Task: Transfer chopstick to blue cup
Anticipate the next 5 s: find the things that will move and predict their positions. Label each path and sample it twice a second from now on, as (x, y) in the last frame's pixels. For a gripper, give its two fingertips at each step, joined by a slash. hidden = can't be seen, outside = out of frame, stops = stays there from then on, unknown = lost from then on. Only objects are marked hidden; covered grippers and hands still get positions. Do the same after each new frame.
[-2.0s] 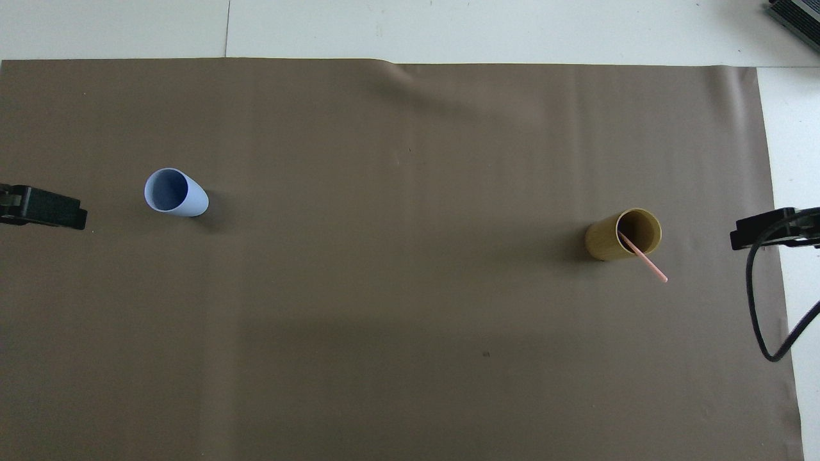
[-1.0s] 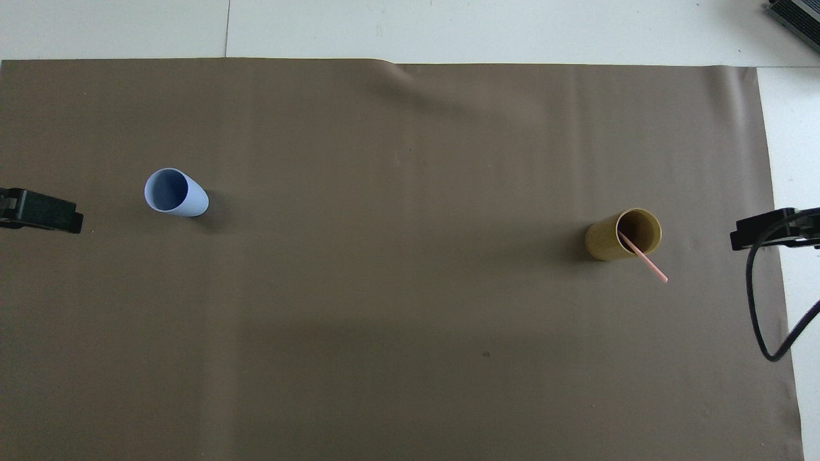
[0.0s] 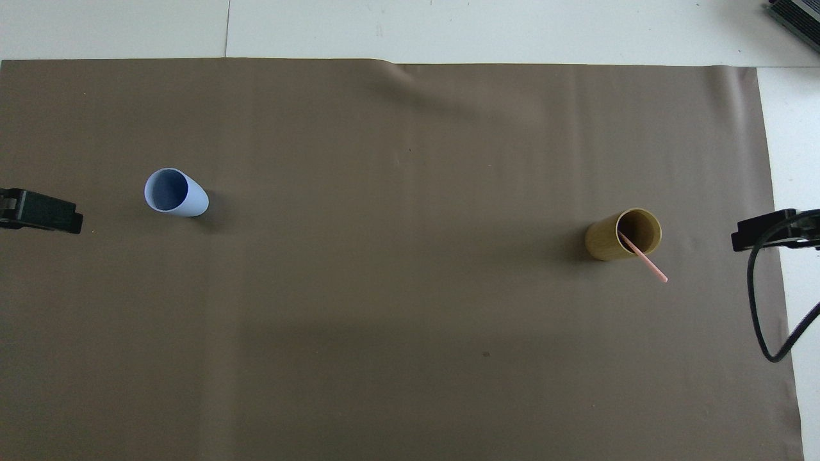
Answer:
blue cup: (176, 192) (176, 192) (176, 192) (176, 192) (176, 192) (176, 192) (179, 191) (255, 198) (368, 247) (389, 270) (396, 277)
robot's left gripper: (68, 222)/outside (68, 211)/outside (91, 172)/(15, 167) (122, 175)/(63, 169) (150, 183)/(97, 179) (168, 186)/(137, 186) (155, 190)/(153, 190) (234, 199)/(232, 199) (351, 249)/(349, 249) (381, 272)/(376, 272) (397, 265)/(356, 265)

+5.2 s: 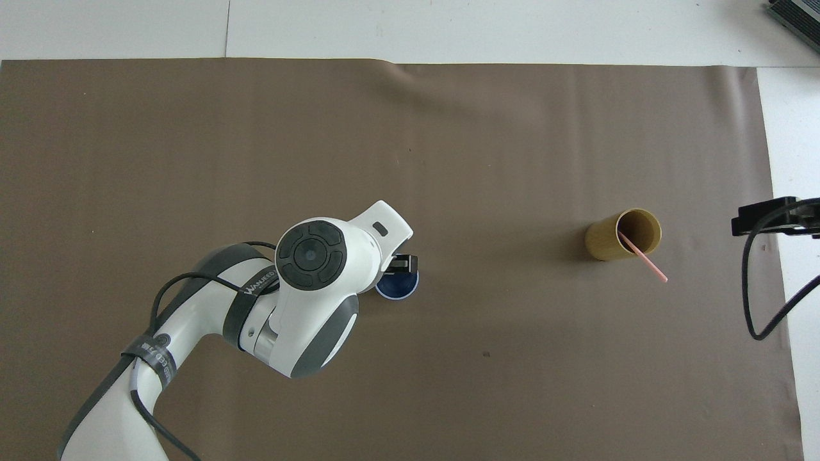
pink chopstick: (639, 254) (639, 254) (639, 254) (639, 254) (638, 255) (642, 252) (659, 255) (587, 265) (497, 274) (398, 282) (386, 292)
robot's left gripper: (395, 258)/(345, 258) (307, 235)/(251, 233) (187, 206)/(120, 199) (104, 197)/(21, 188) (97, 210)/(15, 201) (90, 221)/(8, 213) stops
robot's right gripper: (811, 227)/(736, 224) (739, 238)/(677, 233) (686, 253)/(632, 248) (668, 266)/(630, 263) (646, 269)/(642, 269) (663, 267)/(658, 266) (682, 278)/(677, 277) (602, 291)/(597, 288) (477, 296)/(473, 291) (389, 292)/(386, 287) (374, 304)/(371, 299)

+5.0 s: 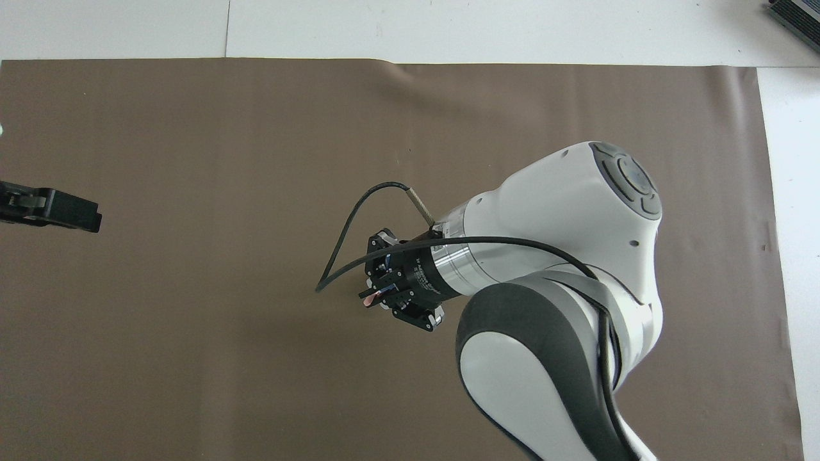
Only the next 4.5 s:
robot's right gripper: (373, 303)/(370, 298) (384, 305)/(381, 301) (386, 301)/(378, 287) (430, 291)/(396, 243) (503, 252)/(454, 220) (625, 230)/(567, 213) (714, 216)/(647, 198) (793, 222)/(715, 204) (805, 225)/(728, 218) (803, 230)/(727, 223)

